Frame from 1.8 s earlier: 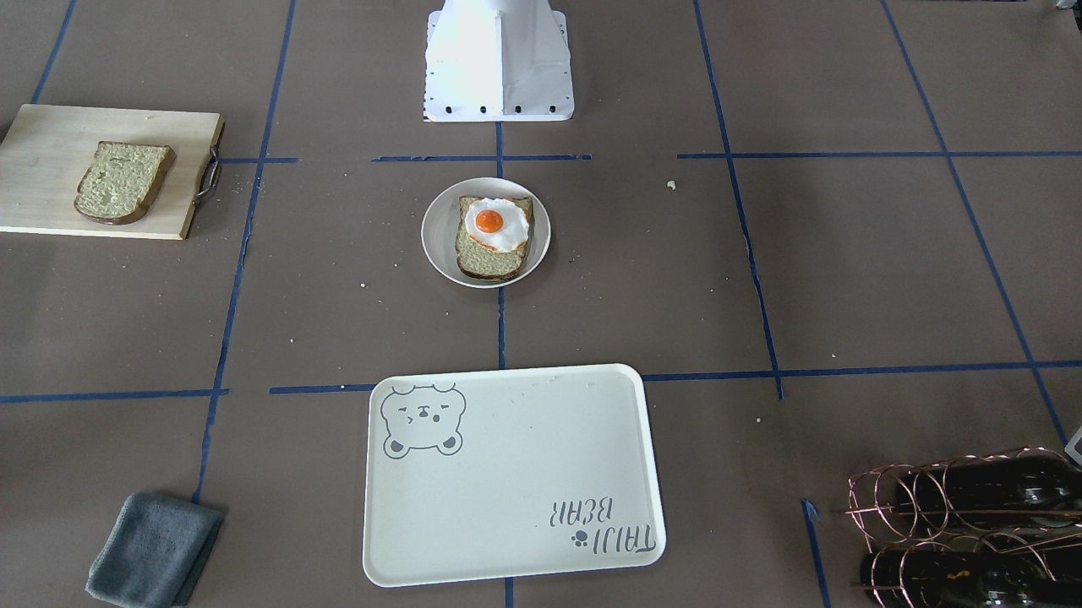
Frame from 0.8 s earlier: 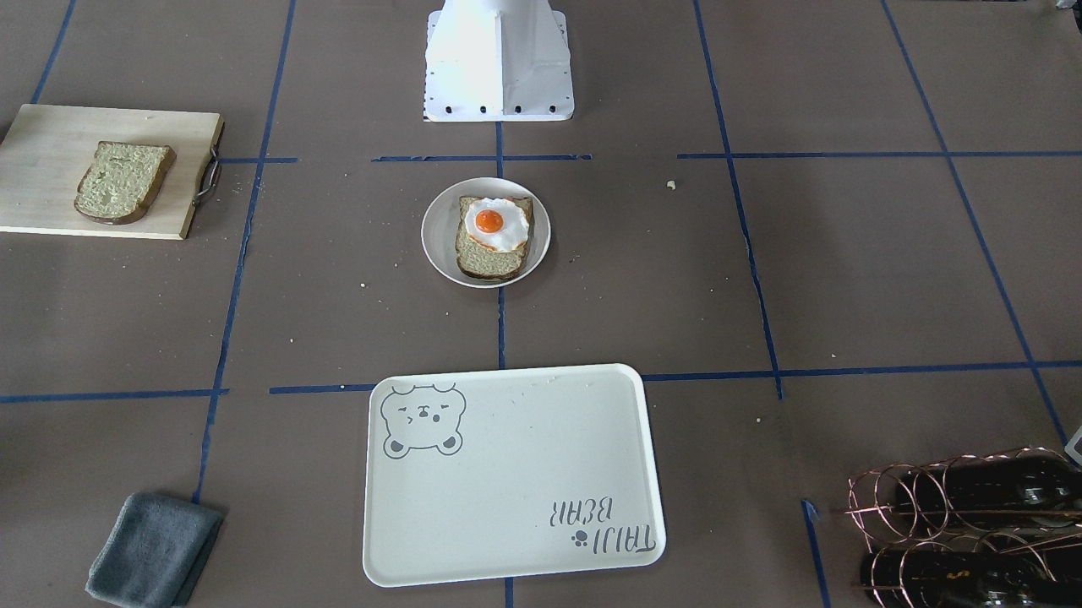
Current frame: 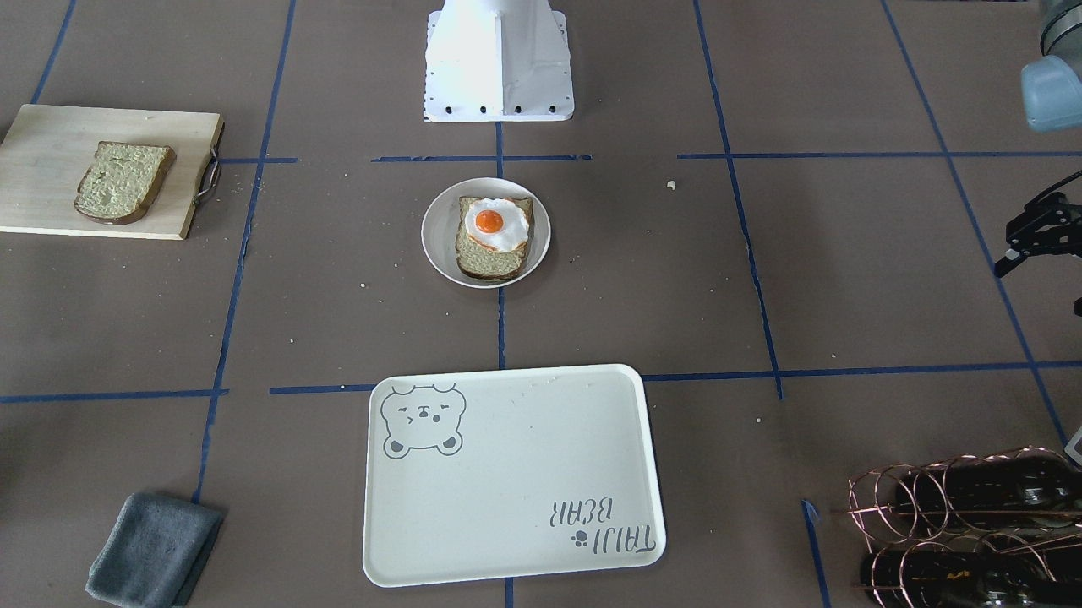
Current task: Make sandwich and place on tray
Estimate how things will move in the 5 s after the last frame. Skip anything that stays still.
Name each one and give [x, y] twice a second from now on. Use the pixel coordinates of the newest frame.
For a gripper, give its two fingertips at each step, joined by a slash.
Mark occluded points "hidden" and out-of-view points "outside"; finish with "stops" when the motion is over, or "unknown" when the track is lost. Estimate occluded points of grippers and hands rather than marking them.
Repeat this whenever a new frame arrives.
plain bread slice: [123, 181] [123, 181] [123, 181] [123, 181] [123, 181] [123, 181] [123, 181] [123, 180] [125, 180] [163, 186] [202, 193]
robot's left gripper: [1045, 310]/[973, 275] [924, 301]/[863, 274] [836, 286]/[780, 265] [796, 283]/[741, 264] stops
robot's right gripper: outside [17, 198]/outside [70, 186]/[18, 190] [102, 187]/[54, 188] [108, 171]/[59, 173] [110, 167]/[64, 169] [114, 168]/[77, 171] [109, 169]/[84, 171] [102, 171]/[95, 171] [111, 166]/[104, 167] [146, 168]/[143, 170]

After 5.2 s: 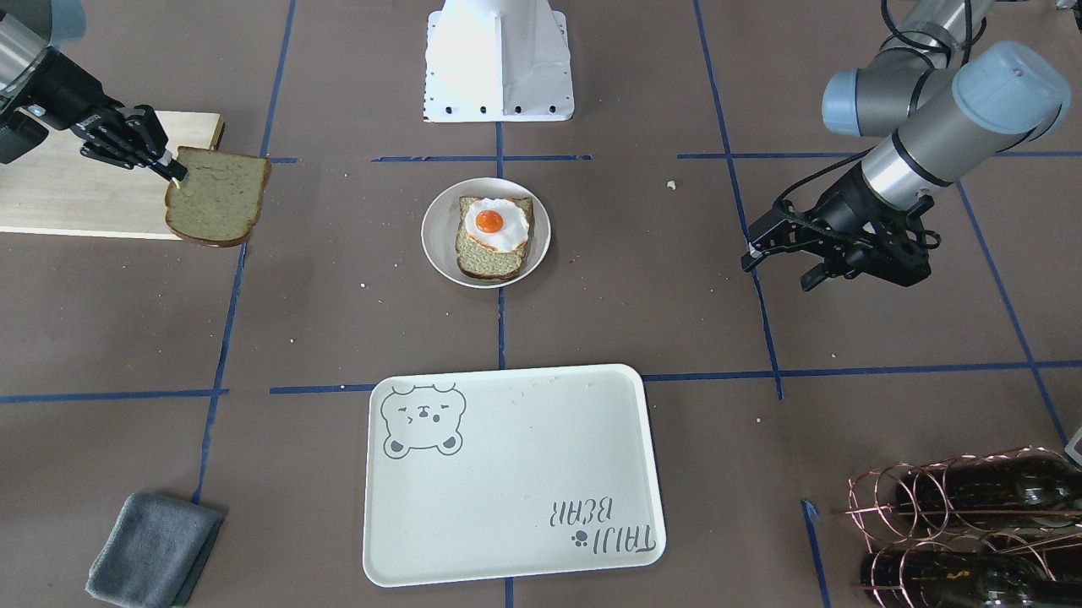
plain bread slice: [216, 196] [317, 200] [418, 205] [492, 212] [493, 227] [492, 232] stops
robot's left gripper: [798, 286]/[744, 268] [798, 287]/[744, 269] [799, 287]/[744, 269] [799, 287]/[745, 269] [799, 287]/[745, 269] [796, 287]/[742, 269] [732, 282]/[677, 267] [624, 253]/[572, 245] [570, 225]/[528, 219] [553, 223]/[530, 220] [545, 228]/[529, 226]
robot's right gripper: [184, 178]/[181, 179] [326, 198]/[324, 200] [442, 188]/[439, 189] [470, 196]/[466, 197] [469, 210]/[466, 211] [475, 216]/[454, 222] [452, 217]/[400, 225] [365, 226]/[302, 231] [249, 240]/[180, 250] [180, 240]/[108, 253] [163, 240]/[91, 253]

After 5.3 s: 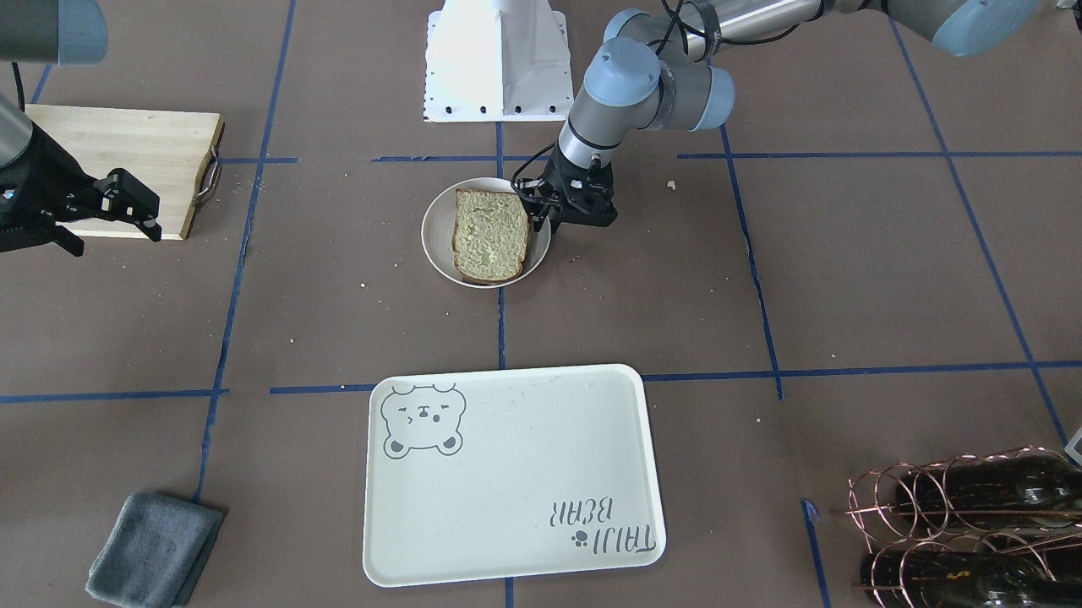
plain bread slice: [490, 235] [489, 242] [488, 255] [499, 329] [510, 404] [517, 458] [516, 472] [516, 485] stops
round white plate: [485, 231] [485, 238] [486, 250] [494, 328] [502, 406] [508, 460] [508, 471] [509, 480] stops
bread slice with fried egg: [494, 236] [493, 243] [493, 255] [501, 328] [510, 402] [515, 454] [514, 467] [512, 478] stops
robot's left gripper: [545, 233]/[530, 231] [539, 236]/[536, 235] [544, 242]/[541, 242] [522, 261]/[519, 262] [528, 345]/[526, 347] [548, 410]/[546, 412] [546, 417]/[543, 421] [579, 388]/[550, 414] [674, 333]/[623, 342] [867, 317]/[793, 313] [1080, 311]/[987, 295]
robot's right gripper: [156, 236]/[84, 250] [150, 234]/[77, 248] [61, 228]/outside outside outside outside outside outside outside outside outside

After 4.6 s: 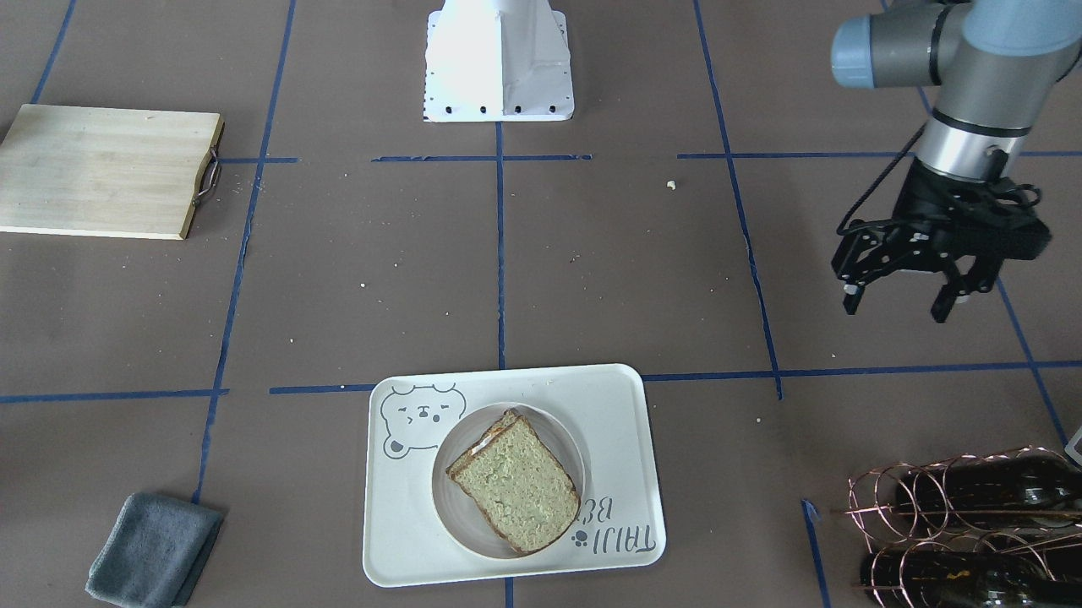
robot's left gripper: [931, 319]/[850, 311] outside/[1020, 287] outside/[1079, 277] outside outside outside outside outside stops

